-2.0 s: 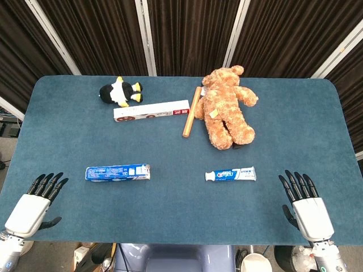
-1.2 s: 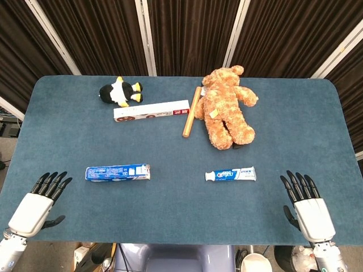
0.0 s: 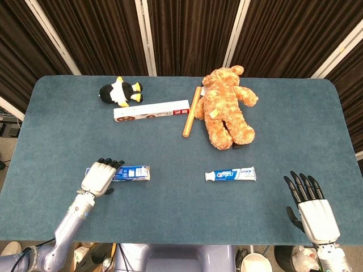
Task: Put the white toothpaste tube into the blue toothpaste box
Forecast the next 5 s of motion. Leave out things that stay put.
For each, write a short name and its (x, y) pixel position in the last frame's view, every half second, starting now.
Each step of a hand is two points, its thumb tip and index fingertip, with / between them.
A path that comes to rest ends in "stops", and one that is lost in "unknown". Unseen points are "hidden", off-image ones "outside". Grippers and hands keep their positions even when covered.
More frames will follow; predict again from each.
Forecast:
blue toothpaste box: (118, 173) (123, 178) (125, 172) (129, 169) (130, 166) (130, 164) (130, 164) (130, 165) (131, 167) (141, 168) (159, 167)
white toothpaste tube: (231, 175) (231, 175) (231, 175) (231, 175) (231, 175) (231, 175) (231, 175) (230, 175) (232, 169) (236, 153) (236, 141)
left robot hand: (113, 190)/(124, 162) (119, 188)/(126, 168) (120, 181)/(126, 162) (124, 177)/(130, 158) (126, 174)/(131, 155) (126, 173)/(131, 153) (127, 173)/(132, 153) (127, 173)/(132, 154) (128, 175)/(133, 155) (139, 176)/(143, 157) (157, 175)/(161, 157)
right robot hand: (288, 207)/(284, 176) (288, 207)/(284, 177) (277, 200)/(270, 170) (252, 191)/(242, 163) (239, 185)/(228, 158) (237, 182)/(229, 159) (238, 181)/(232, 160) (239, 180)/(234, 163) (242, 175)/(238, 160) (247, 160)/(243, 144) (249, 148)/(243, 130)

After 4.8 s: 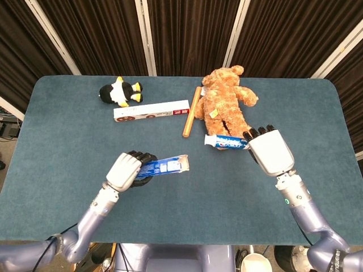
blue toothpaste box: (154, 168) (166, 164) (158, 156) (161, 152) (169, 151) (172, 149) (175, 148) (187, 148) (195, 148) (197, 147) (203, 146)
white toothpaste tube: (237, 143) (236, 138) (242, 131) (238, 132) (236, 134) (238, 133) (237, 136) stops
left robot hand: (152, 177)/(157, 158) (163, 173)/(168, 155) (157, 164)/(160, 146) (159, 160)/(163, 142) (168, 159)/(171, 141) (171, 157)/(174, 139) (174, 157)/(178, 138) (185, 157)/(188, 138) (193, 157)/(196, 138) (195, 156)/(198, 135) (201, 155)/(203, 134)
right robot hand: (250, 150)/(244, 133) (248, 144)/(241, 127) (250, 138)/(244, 122) (246, 139)/(239, 124) (243, 141)/(236, 125) (245, 140)/(238, 125) (241, 143)/(236, 128) (239, 144)/(235, 128) (238, 144)/(236, 128) (237, 145)/(236, 129) (237, 145)/(234, 130)

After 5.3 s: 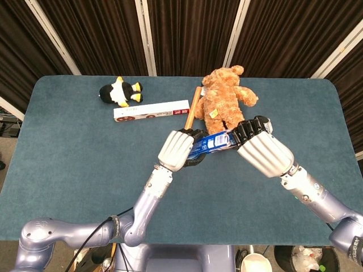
blue toothpaste box: (207, 146) (216, 147) (217, 146) (218, 146) (218, 144) (218, 145) (219, 143) (221, 142) stops
white toothpaste tube: (237, 137) (240, 136) (244, 134) (250, 129) (252, 129) (252, 128) (254, 127) (258, 125) (258, 130) (254, 138) (252, 137)
left robot hand: (205, 155)/(208, 134) (216, 156)/(219, 135) (217, 156)/(220, 134) (218, 156)/(220, 135) (218, 154)/(220, 133) stops
right robot hand: (237, 145)/(233, 130) (240, 145)/(235, 129) (243, 143)/(238, 127) (247, 142)/(237, 112) (250, 141)/(238, 110) (254, 140)/(237, 107) (258, 139)/(241, 106) (263, 138)/(247, 104) (271, 138)/(254, 102) (276, 138)/(259, 99) (280, 136)/(262, 96)

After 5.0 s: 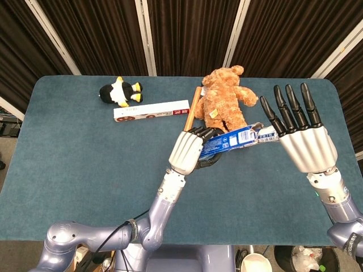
blue toothpaste box: (224, 142) (213, 139) (211, 141) (181, 139) (153, 139) (143, 140) (144, 140) (151, 147) (153, 164) (139, 176) (136, 178)
white toothpaste tube: (253, 138) (234, 132) (231, 134) (209, 128) (176, 125) (158, 127) hidden hidden hidden hidden hidden
left robot hand: (220, 154)/(222, 131) (208, 149)/(209, 128) (205, 152)/(206, 130) (179, 151)/(177, 128) (152, 152)/(146, 127) (142, 154)/(134, 127) (143, 154)/(136, 128) (148, 160)/(146, 136) (147, 173)/(153, 153) (133, 185)/(141, 163) (120, 191)/(128, 159)
right robot hand: (280, 136)/(262, 96) (284, 135)/(266, 94) (282, 135)/(265, 94) (294, 120)/(279, 91) (294, 117)/(279, 91) (291, 116)/(275, 91) (288, 115)/(272, 91) (286, 117)/(270, 94) (284, 124)/(268, 100) (280, 132)/(265, 109) (280, 144)/(266, 120)

